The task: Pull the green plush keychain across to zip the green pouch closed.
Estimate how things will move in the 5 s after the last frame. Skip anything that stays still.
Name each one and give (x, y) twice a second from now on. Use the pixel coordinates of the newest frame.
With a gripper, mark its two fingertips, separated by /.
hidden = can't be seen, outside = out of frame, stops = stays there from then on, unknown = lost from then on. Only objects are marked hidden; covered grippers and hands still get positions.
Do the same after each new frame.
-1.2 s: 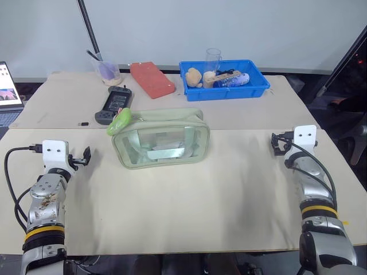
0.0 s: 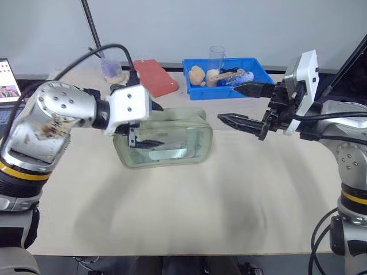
green pouch with clear window: (163, 137) (167, 137) (171, 145) stops
green plush keychain: hidden hidden hidden hidden hidden (132, 125) (131, 124) (132, 123) (133, 121) (142, 117) (152, 120)
left gripper: (165, 143)/(164, 109) (163, 134)/(162, 124) (164, 139)/(164, 135) (183, 153)/(186, 120) (163, 143)/(159, 112) (132, 127)/(118, 107) (124, 121)/(110, 108) (126, 121)/(118, 113) (129, 121)/(127, 118) (132, 122)/(128, 115) (133, 134)/(125, 120)
right gripper: (217, 116)/(233, 88) (210, 122)/(224, 93) (212, 140)/(223, 110) (211, 154)/(220, 125) (211, 152)/(217, 133) (210, 147)/(214, 140) stops

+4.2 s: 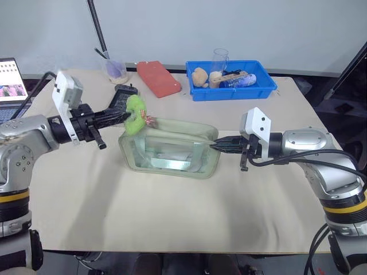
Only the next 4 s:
green plush keychain: (136, 115) (146, 118) (156, 121) (164, 124) (164, 123) (164, 123) (170, 124) (205, 128) (239, 132)
left gripper: (131, 115)/(130, 112) (132, 127)/(127, 117) (133, 139)/(124, 122) (135, 146)/(127, 131) (135, 145)/(129, 135) (135, 143)/(132, 139) (135, 143)/(134, 141) stops
right gripper: (210, 146)/(213, 141) (210, 146)/(214, 141) (210, 146)/(214, 141) (210, 147)/(214, 142) (191, 145)/(195, 131) (171, 142)/(177, 120) (167, 137)/(171, 118) (203, 135)/(206, 123) (240, 132)/(240, 128)

